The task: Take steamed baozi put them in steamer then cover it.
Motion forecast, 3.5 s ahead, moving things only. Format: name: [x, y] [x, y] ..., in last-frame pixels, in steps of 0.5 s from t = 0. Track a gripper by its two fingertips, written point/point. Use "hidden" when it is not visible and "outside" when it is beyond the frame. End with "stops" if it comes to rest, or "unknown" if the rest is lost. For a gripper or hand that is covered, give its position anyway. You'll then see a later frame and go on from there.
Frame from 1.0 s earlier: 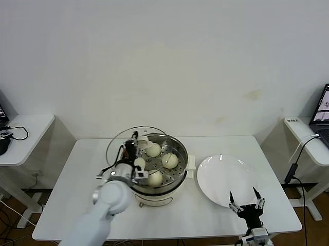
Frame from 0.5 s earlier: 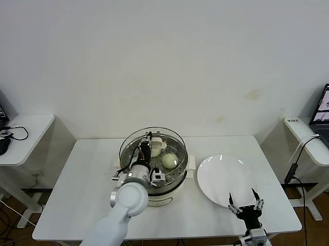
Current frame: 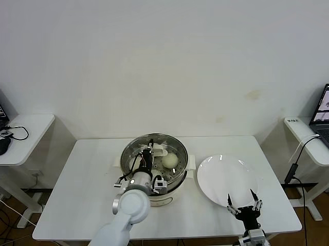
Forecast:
robot's left gripper: [152, 139]/[152, 140] [153, 139]/[154, 140] [154, 139]/[154, 141] [153, 135]/[155, 145] [147, 136]/[152, 152] [115, 146]/[135, 160] [83, 183]/[109, 186] [72, 205]/[98, 204]
robot's right gripper: [251, 190]/[229, 194] [250, 191]/[229, 195] [249, 191]/[228, 195] [249, 191]/[228, 195] [250, 193]/[229, 197] [253, 194]/[232, 199] [250, 192]/[229, 198] [241, 195]/[220, 201]

